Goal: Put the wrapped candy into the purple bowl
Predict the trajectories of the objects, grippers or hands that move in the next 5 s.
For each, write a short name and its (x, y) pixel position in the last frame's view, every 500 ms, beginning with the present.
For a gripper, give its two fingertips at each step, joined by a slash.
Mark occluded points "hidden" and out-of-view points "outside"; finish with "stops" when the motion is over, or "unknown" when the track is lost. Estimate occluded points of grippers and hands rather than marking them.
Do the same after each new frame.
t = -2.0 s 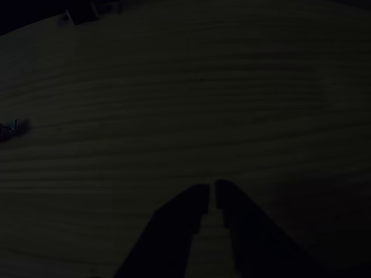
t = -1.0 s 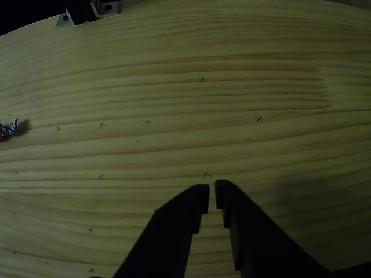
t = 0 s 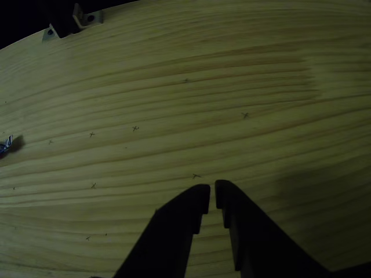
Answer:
red and white wrapped candy: (1, 149) (1, 84) (14, 45) (75, 14) (116, 27) (157, 96) (173, 140) (167, 155) (182, 171) (192, 180) (195, 183)
black two-finger gripper: (206, 186)/(219, 182) (205, 186)/(219, 182) (192, 185)/(219, 182) (163, 183)/(219, 182) (150, 183)/(219, 182) (147, 183)/(219, 182) (148, 183)/(219, 182) (155, 182)/(219, 182) (159, 183)/(219, 182) (165, 184)/(219, 183) (172, 185)/(219, 184)

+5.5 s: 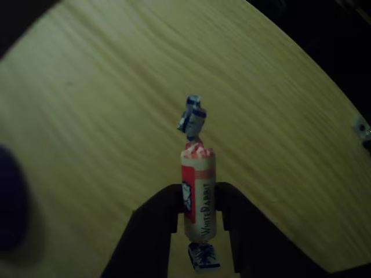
red and white wrapped candy: (198, 186) (198, 187) (198, 185) (199, 185) (199, 185) (188, 211) (173, 212) (28, 220) hidden hidden hidden
black two-finger gripper: (180, 186)/(219, 185) (180, 187)/(219, 185) (180, 185)/(219, 183) (180, 185)/(219, 183) (181, 185)/(219, 183) (157, 184)/(219, 183) (204, 187)/(219, 184) (206, 188)/(219, 184) stops

